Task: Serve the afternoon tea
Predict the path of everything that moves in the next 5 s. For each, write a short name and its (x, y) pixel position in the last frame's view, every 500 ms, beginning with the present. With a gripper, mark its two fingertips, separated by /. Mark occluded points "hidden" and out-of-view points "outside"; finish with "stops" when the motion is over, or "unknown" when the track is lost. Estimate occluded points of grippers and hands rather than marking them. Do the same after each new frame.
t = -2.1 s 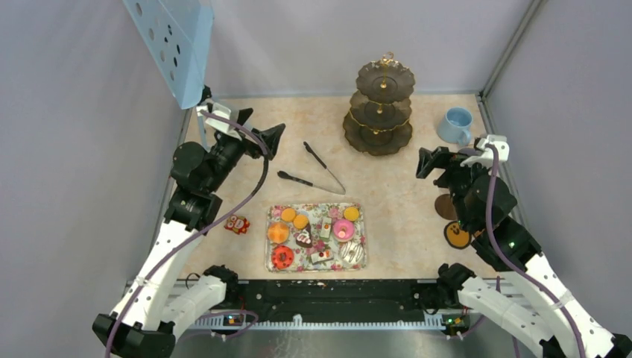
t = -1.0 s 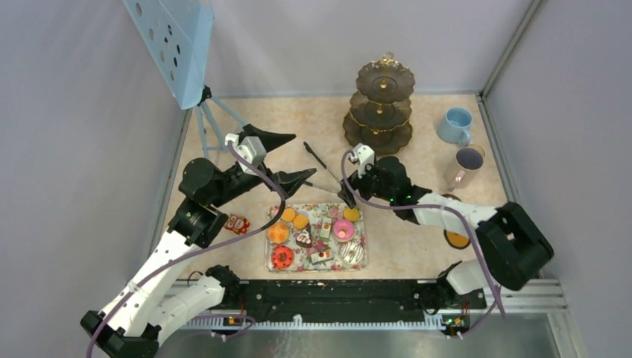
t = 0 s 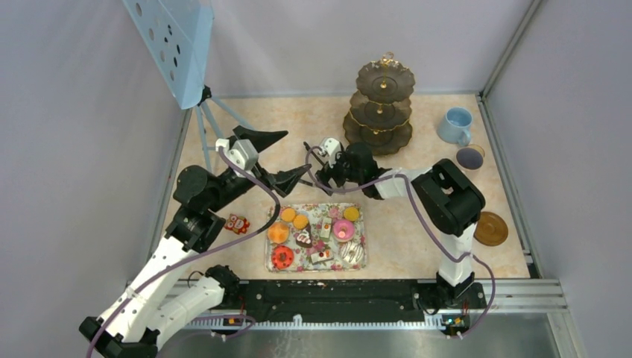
black-tipped metal tongs: (315, 174) (314, 174) (310, 175) (307, 176) (310, 172) (325, 157) (349, 176) (367, 216) (371, 237) (367, 240) (363, 244)
robot's right gripper: (315, 184)/(328, 164) (310, 188)/(322, 168) (310, 184)/(322, 167) (310, 185)/(322, 165) (310, 182)/(321, 169) (322, 157)/(334, 152) (348, 182)/(361, 179) (369, 234)/(381, 228) (371, 244)/(383, 238) (367, 247)/(379, 240) (364, 253)/(376, 244)

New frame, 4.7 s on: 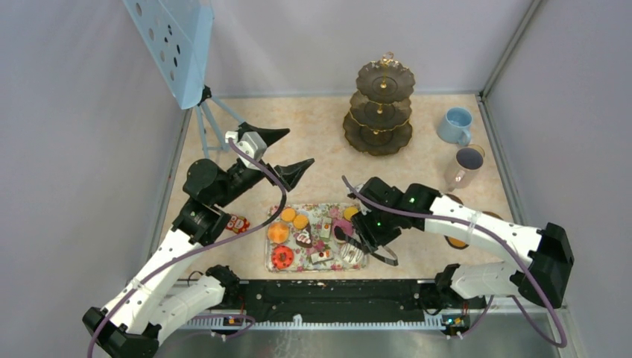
black-tipped metal tongs: (365, 242) (361, 244) (361, 243) (363, 236) (377, 206) (391, 176) (399, 152) (396, 142) (394, 139) (402, 148) (381, 199)
pink donut: (343, 229) (340, 229) (339, 225) (342, 217) (360, 185) (379, 153) (390, 127) (389, 117) stops
robot's left gripper: (288, 130)/(312, 158) (289, 130)/(313, 158) (289, 131)/(313, 159) (289, 131)/(313, 159) (289, 131)/(312, 160) (290, 135)/(313, 166) (278, 133)/(306, 161) (270, 130)/(301, 155) stops
robot's right gripper: (366, 250)/(378, 242) (361, 253)/(373, 243) (360, 251)/(372, 241) (362, 245)/(373, 236) (387, 192)/(400, 189) (407, 168)/(420, 167) (399, 157)/(411, 155) (397, 148)/(409, 145) (394, 145)/(409, 141) (398, 152)/(412, 150) (382, 192)/(395, 190)

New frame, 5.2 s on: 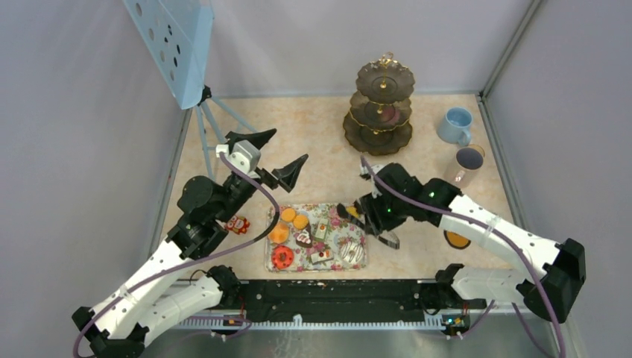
black-tipped metal tongs: (367, 225) (371, 247) (372, 258) (370, 262) (369, 264) (381, 232) (397, 190) (405, 160) (398, 149) (400, 151) (403, 154)
white striped donut: (352, 252) (352, 252) (352, 252) (352, 252) (350, 253) (367, 213) (390, 161) (401, 136) (392, 131) stops
robot's right gripper: (368, 230)/(380, 224) (376, 260)/(388, 249) (373, 264)/(385, 251) (372, 268)/(383, 255) (371, 273)/(382, 258) (372, 264)/(382, 253) (397, 194)/(411, 192) (404, 167)/(416, 165) (396, 155)/(408, 152) (396, 156)/(411, 153) (401, 158)/(416, 156)

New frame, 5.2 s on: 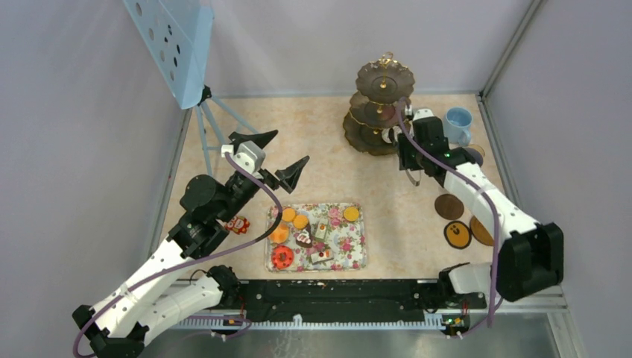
black-tipped metal tongs: (404, 155) (352, 194) (310, 226) (299, 234) (298, 234) (311, 213) (330, 185) (346, 159) (357, 141) (358, 146) (356, 171)
orange donut: (278, 232) (278, 232) (278, 232) (278, 232) (278, 231) (292, 200) hidden hidden hidden hidden (358, 127)
robot's left gripper: (277, 132)/(307, 155) (249, 128)/(284, 144) (222, 129)/(260, 134) (217, 130)/(255, 133) (217, 130)/(256, 133) (218, 130)/(257, 133) (222, 130)/(260, 134) stops
robot's right gripper: (401, 161)/(416, 159) (331, 225)/(340, 213) (307, 241)/(313, 226) (308, 245)/(313, 230) (306, 246)/(311, 231) (311, 230)/(318, 218) (351, 170)/(362, 166) (352, 152)/(363, 151) (354, 146)/(365, 145) (352, 148)/(366, 146) (354, 179)/(367, 174)

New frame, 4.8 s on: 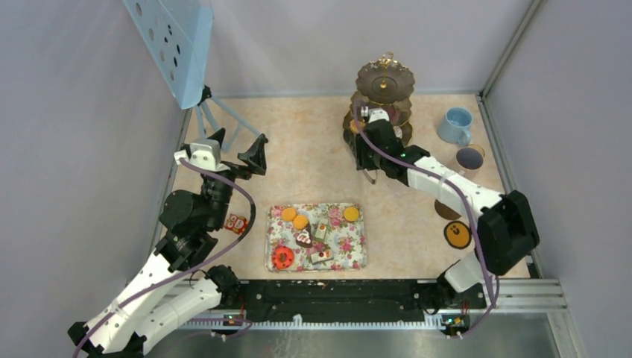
black-tipped metal tongs: (362, 156) (340, 200) (316, 241) (303, 258) (300, 259) (301, 252) (318, 215) (370, 164) (374, 154) stops
red donut: (282, 257) (282, 257) (282, 257) (282, 257) (282, 257) (281, 247) (298, 203) (362, 145) (369, 140) stops
robot's right gripper: (358, 160)/(372, 158) (323, 237)/(329, 223) (318, 258)/(321, 240) (312, 262)/(314, 244) (309, 263)/(311, 246) (310, 259)/(312, 244) (319, 219)/(327, 207) (365, 165)/(377, 163) (371, 155)/(383, 153) (372, 156)/(386, 154) (373, 156)/(388, 153)

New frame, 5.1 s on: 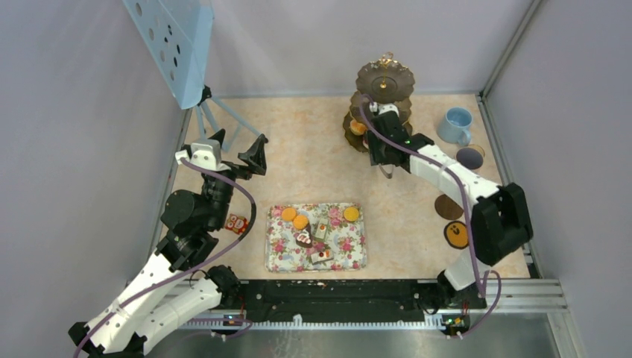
black-tipped metal tongs: (378, 153) (355, 196) (339, 235) (342, 241) (340, 237) (337, 235) (336, 234) (347, 222) (396, 171) (419, 139) (415, 129)
green cake slice: (320, 231) (320, 231) (320, 231) (320, 231) (320, 231) (319, 229) (318, 226) (328, 209) (384, 143) (413, 111) (406, 103)
robot's right gripper: (376, 157)/(391, 154) (338, 204)/(349, 193) (343, 244)/(352, 230) (354, 245)/(362, 227) (351, 242)/(357, 224) (348, 240)/(354, 223) (348, 241)/(353, 226) (356, 228)/(363, 216) (407, 162)/(421, 160) (419, 149)/(433, 147) (414, 130)/(427, 129)

